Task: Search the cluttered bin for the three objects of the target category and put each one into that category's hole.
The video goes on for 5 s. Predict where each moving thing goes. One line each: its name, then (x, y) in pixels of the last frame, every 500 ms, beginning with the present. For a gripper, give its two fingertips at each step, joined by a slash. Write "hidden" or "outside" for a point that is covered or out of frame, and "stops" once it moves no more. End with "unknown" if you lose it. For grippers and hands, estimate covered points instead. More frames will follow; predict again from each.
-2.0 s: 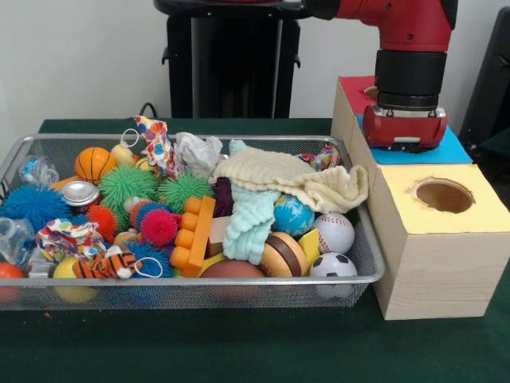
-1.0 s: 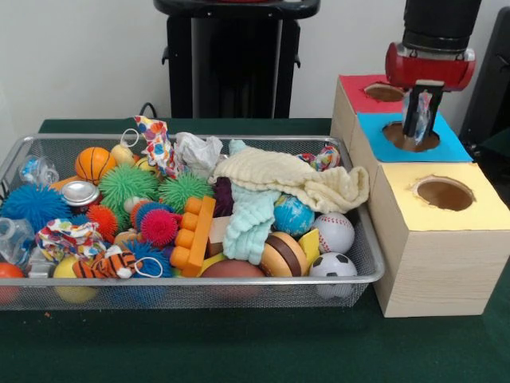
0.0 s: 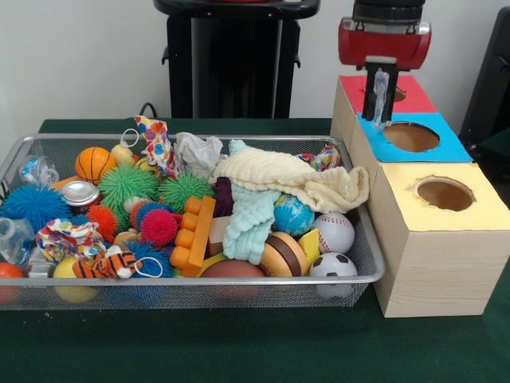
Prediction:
flattened clear plastic bottle: (380, 98) (396, 121) (423, 124) hidden hidden hidden hidden hidden hidden hidden hidden
robot gripper: (367, 119)/(386, 121) (385, 141)/(402, 144) (410, 143)/(428, 145) (382, 177)/(398, 180) (396, 180)/(413, 183) (396, 176)/(413, 178) (389, 144)/(431, 148) (359, 125)/(402, 129) (283, 83)/(328, 90) (89, 88)/(127, 98) (22, 126)/(56, 135)

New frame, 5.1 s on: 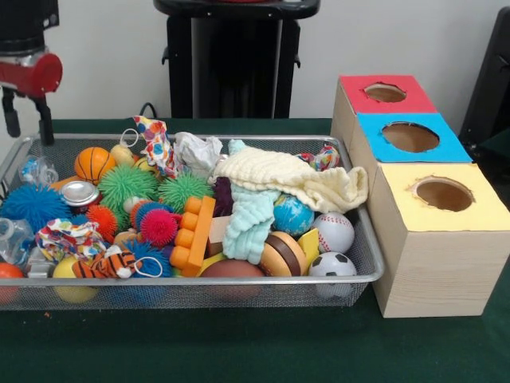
crushed clear plastic bottle: (38, 172) (38, 172) (38, 172) (39, 175) (42, 175) (45, 172) (44, 172) (44, 172) (51, 175) (52, 175) (47, 174)
small orange basketball: (95, 165) (95, 165) (95, 165) (96, 166) (96, 168) (96, 168) (96, 168) (96, 168) (103, 168) stops
robot gripper: (14, 136)/(48, 144) (32, 152)/(67, 158) (38, 157)/(72, 162) (33, 162)/(69, 168) (29, 174)/(55, 178) (24, 182)/(40, 185) (16, 170)/(50, 177) (25, 166)/(63, 174) (40, 175)/(77, 181) (55, 183)/(78, 187) (61, 184)/(75, 186)

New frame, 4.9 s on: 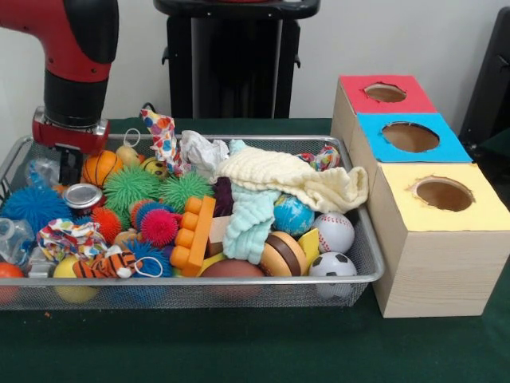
crushed clear plastic bottle: (46, 174) (49, 173) (55, 166) (53, 164) (53, 162) (53, 161) (53, 161) (58, 157) (72, 138) (88, 103) (110, 72)
robot gripper: (65, 185)/(73, 187) (51, 181)/(78, 186) (39, 176)/(76, 183) (36, 174)/(72, 182) (36, 171)/(72, 179) (39, 171)/(70, 178) (41, 171)/(70, 177) (46, 167)/(73, 172) (59, 146)/(84, 152) (71, 111)/(97, 116) (90, 80)/(118, 86)

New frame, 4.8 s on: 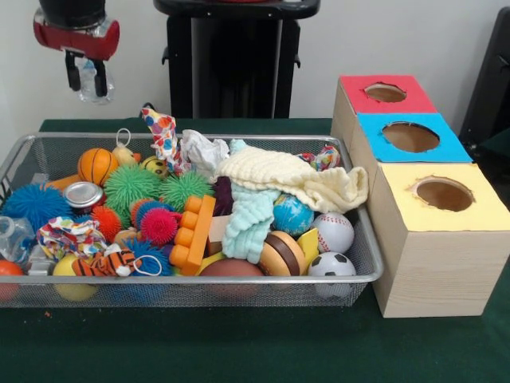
crushed clear plastic bottle: (95, 81) (133, 57) (229, 48) (331, 46) (393, 62) (397, 93) (415, 94) (417, 99) (405, 105) (405, 108) (408, 110)
robot gripper: (75, 90)/(101, 97) (113, 65)/(143, 71) (216, 54)/(248, 58) (324, 52)/(358, 53) (387, 69)/(420, 70) (391, 99)/(422, 101) (408, 100)/(440, 101) (409, 104)/(441, 107) (396, 112)/(428, 115) (396, 114)/(427, 118) (398, 116)/(429, 119)

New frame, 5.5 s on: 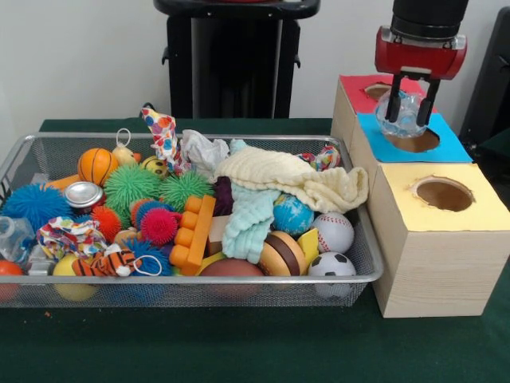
crushed clear plastic bottle: (402, 114) (411, 120) hidden hidden hidden hidden hidden hidden hidden hidden hidden
crumpled polka-dot paper: (70, 237) (70, 237) (70, 237) (70, 237) (70, 237) (70, 237) (70, 237) (71, 237) (72, 237) (75, 237) (86, 237)
robot gripper: (390, 121)/(422, 125) (400, 125)/(435, 129) (396, 125)/(441, 130) (382, 122)/(427, 127) (284, 108)/(329, 116) (73, 107)/(105, 118) (0, 157)/(25, 166) (2, 205)/(38, 213) (0, 235)/(25, 241) (11, 242)/(22, 245) (22, 236)/(57, 238)

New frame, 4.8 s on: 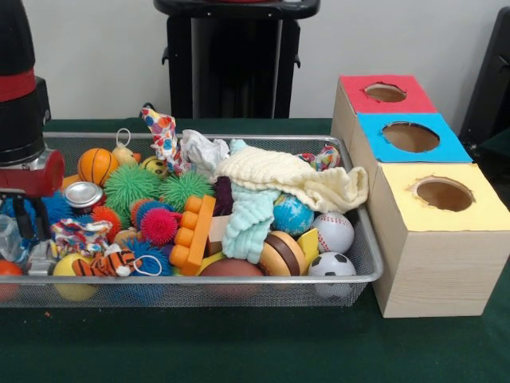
clear plastic bottle with blue label: (8, 238) (9, 237) (11, 237) (11, 237) (11, 238) (10, 228) (12, 227) (13, 225) (13, 221) (12, 224) (15, 226)
crumpled polka-dot paper: (80, 237) (86, 237) (77, 235) (77, 235) (78, 236) (69, 224) (73, 231) (76, 235) stops
robot gripper: (28, 237)/(45, 239) (14, 232)/(56, 235) (0, 224)/(41, 227) (0, 218)/(33, 222) (14, 229)/(57, 232) (2, 216)/(41, 222) (1, 210)/(32, 215) (4, 217)/(46, 221) (3, 215)/(47, 220) (0, 208)/(37, 213) (0, 205)/(29, 210)

